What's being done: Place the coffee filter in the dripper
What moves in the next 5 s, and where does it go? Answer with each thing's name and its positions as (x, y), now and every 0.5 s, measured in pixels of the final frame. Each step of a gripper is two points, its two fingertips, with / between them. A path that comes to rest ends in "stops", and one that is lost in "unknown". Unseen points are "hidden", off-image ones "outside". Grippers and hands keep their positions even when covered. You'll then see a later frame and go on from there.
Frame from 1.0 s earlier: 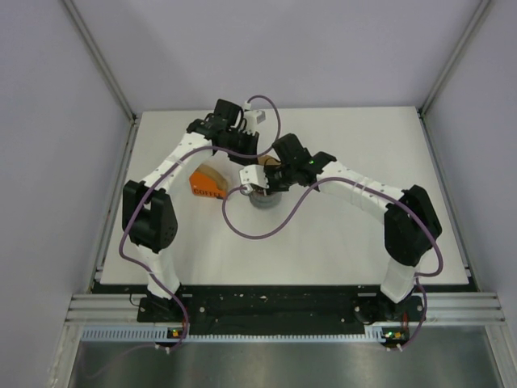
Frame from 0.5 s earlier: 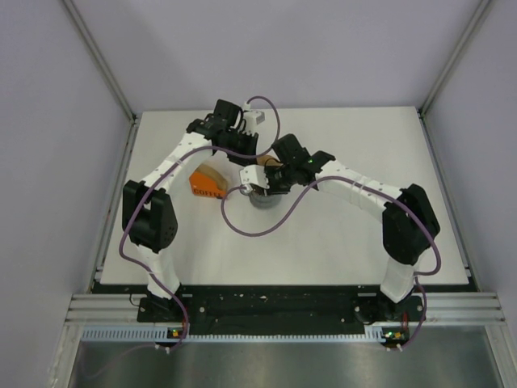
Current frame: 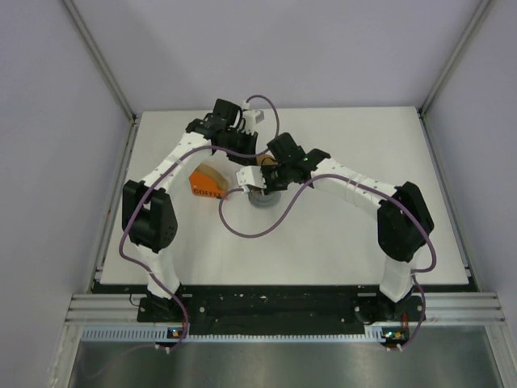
robot's left gripper: (255, 165)/(257, 166) (255, 166)/(256, 167) (255, 166)/(256, 167) (255, 166)/(257, 167) (252, 166)/(258, 168) (250, 162)/(260, 165) (247, 164)/(256, 167) (247, 167)/(256, 170) (247, 166)/(256, 169) (246, 164)/(255, 168) (240, 156)/(254, 161)
robot's right gripper: (264, 187)/(264, 185) (266, 191)/(263, 179) (266, 197)/(262, 180) (272, 196)/(270, 177) (276, 181)/(280, 161) (270, 169)/(274, 162) (272, 173)/(275, 167) (270, 176)/(273, 171) (267, 178)/(270, 171) (262, 174)/(268, 157) (264, 185)/(267, 163)

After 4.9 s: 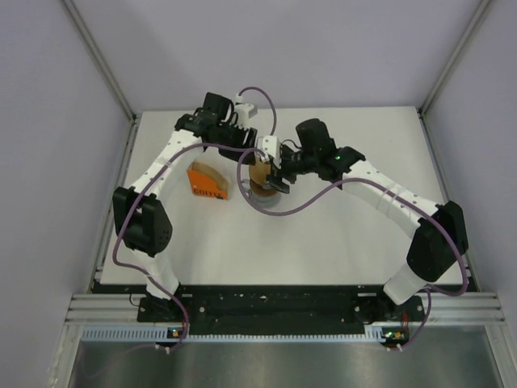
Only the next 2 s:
robot's left gripper: (242, 158)/(255, 163) (206, 142)/(221, 144) (137, 156)/(154, 150) (137, 186)/(154, 180) (143, 192)/(159, 187)
robot's right gripper: (263, 186)/(265, 164) (291, 145)/(306, 130) (362, 162)/(383, 164) (365, 171)/(385, 175) (365, 179)/(385, 182)

